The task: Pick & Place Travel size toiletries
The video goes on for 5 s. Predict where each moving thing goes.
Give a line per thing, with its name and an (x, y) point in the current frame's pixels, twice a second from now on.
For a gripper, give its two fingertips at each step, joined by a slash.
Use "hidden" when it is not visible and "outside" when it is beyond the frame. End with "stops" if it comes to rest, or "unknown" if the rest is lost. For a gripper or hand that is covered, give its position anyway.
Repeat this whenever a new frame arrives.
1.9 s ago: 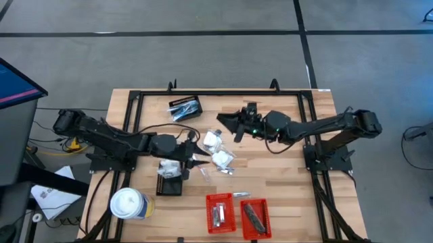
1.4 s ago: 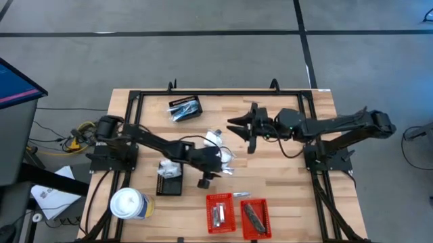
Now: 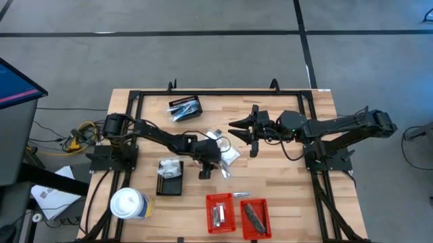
wrapped metal nail clipper: (224, 171) (225, 173) (232, 173) (229, 177) (229, 175) (227, 170) (222, 177) (220, 207) (221, 213) stops
robot's left gripper: (218, 164)/(217, 169) (224, 170)/(222, 174) (230, 170)/(227, 175) (230, 173)/(228, 179) (228, 169)/(226, 175) (226, 171)/(225, 173) (224, 165)/(223, 167) (213, 206)/(211, 208) (220, 215)/(218, 217) (222, 214)/(217, 217) (230, 195)/(228, 199)

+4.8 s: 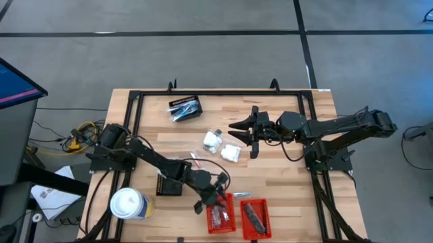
clear packet of white cotton: (231, 153) (231, 153) (231, 153) (231, 153) (231, 153) (231, 153) (228, 154) (221, 163) (221, 178) (234, 195) (215, 196)
robot's left gripper: (228, 203)/(225, 208) (223, 184)/(221, 190) (209, 163)/(207, 168) (208, 163)/(207, 169) (208, 163)/(207, 169) (208, 163)/(207, 169) (208, 163)/(207, 169) (208, 164)/(207, 169) (207, 168)/(205, 173) (202, 182)/(199, 187) (204, 185)/(202, 189)
robot's right gripper: (228, 132)/(229, 126) (228, 128)/(229, 122) (228, 111)/(231, 108) (222, 126)/(224, 123) (233, 142)/(235, 140) (236, 145)/(238, 142) (236, 144)/(236, 144) (226, 148)/(226, 148) (227, 171)/(227, 171) (234, 184)/(234, 184) (218, 180)/(218, 180)

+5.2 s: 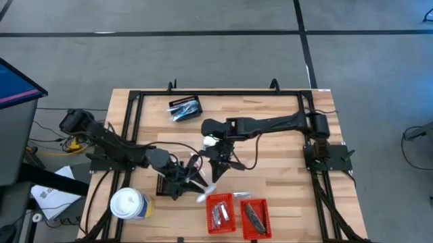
clear packet of white cotton: (206, 192) (208, 193) (209, 190) (208, 185) (200, 173) (196, 166) (195, 166) (195, 167) (189, 194) (164, 210) (162, 215)
robot's left gripper: (208, 187)/(205, 192) (210, 183)/(206, 191) (211, 178)/(207, 187) (200, 165)/(198, 174) (191, 160)/(191, 166) (188, 165)/(189, 172) (190, 159)/(191, 167) (190, 169)/(190, 169) (184, 194)/(184, 194) (166, 209)/(165, 209) (165, 210)/(164, 210)
robot's right gripper: (214, 183)/(214, 183) (219, 187)/(219, 187) (220, 182)/(220, 182) (214, 177)/(214, 177) (205, 163)/(205, 163) (204, 159)/(204, 159) (204, 159)/(204, 159) (203, 162)/(203, 161) (213, 174)/(211, 173) (252, 208)/(252, 208) (229, 230)/(229, 230)

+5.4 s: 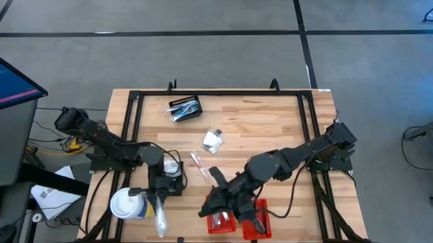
clear packet of white cotton: (160, 219) (158, 222) (161, 220) (165, 217) (167, 215) (171, 215) (173, 215) (175, 214) (177, 213) (179, 212) (181, 211)
robot's left gripper: (159, 217)/(158, 217) (156, 221)/(156, 221) (158, 220)/(158, 220) (162, 217)/(161, 217) (163, 215)/(163, 215) (167, 216)/(166, 216) (170, 214)/(170, 214) (170, 214)/(170, 214) (170, 214)/(170, 214) (177, 211)/(177, 211) (177, 211)/(176, 211)
robot's right gripper: (201, 217)/(201, 217) (202, 220)/(202, 219) (186, 204)/(181, 196) (184, 177)/(182, 173) (184, 197)/(183, 196) (178, 193)/(178, 193) (183, 187)/(182, 186) (187, 194)/(183, 193) (184, 199)/(176, 202) (189, 197)/(181, 200) (190, 202)/(183, 205)

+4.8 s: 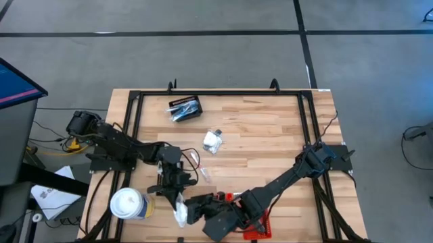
clear packet of white cotton: (181, 211) (182, 211) (184, 208) (189, 201) (194, 193) (201, 178) (211, 144) (209, 147) (209, 148) (206, 150) (205, 152)
robot's left gripper: (176, 211)/(176, 211) (177, 211)/(177, 211) (182, 208)/(181, 209) (172, 201)/(166, 203) (164, 181)/(158, 185) (190, 156)/(189, 160) (190, 150)/(190, 150) (199, 142)/(201, 148) (198, 140)/(201, 150) (200, 144)/(202, 153) (202, 152)/(203, 154)
robot's right gripper: (191, 197)/(184, 199) (191, 203)/(184, 205) (187, 202)/(187, 202) (192, 198)/(191, 198) (196, 192)/(196, 192) (211, 170)/(211, 170) (227, 139)/(227, 139) (219, 148)/(219, 148) (222, 152)/(222, 152) stops

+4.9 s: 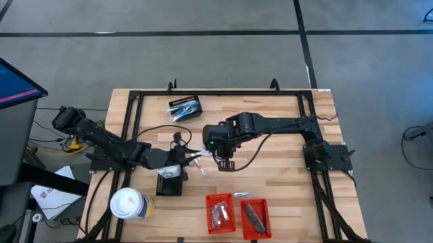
clear packet of white cotton: (206, 152) (200, 154) (195, 156) (193, 158) (193, 158) (193, 158) (181, 165) (181, 163) (183, 159) (185, 156) (185, 156)
robot's left gripper: (202, 153)/(203, 154) (200, 154)/(200, 155) (185, 156)/(185, 157) (184, 159)/(184, 160) (185, 158)/(185, 159) (184, 159)/(184, 160) (175, 167)/(175, 168) (173, 163)/(172, 163) (176, 159)/(176, 160) (179, 158)/(179, 159) (180, 159)/(180, 160)
robot's right gripper: (219, 153)/(219, 151) (215, 147)/(215, 144) (204, 158)/(203, 154) (210, 163)/(210, 162) (209, 156)/(209, 154) (206, 158)/(205, 150) (204, 173)/(202, 159) (199, 172)/(197, 158) (197, 163)/(196, 149) (191, 166)/(191, 153) (192, 164)/(192, 154)

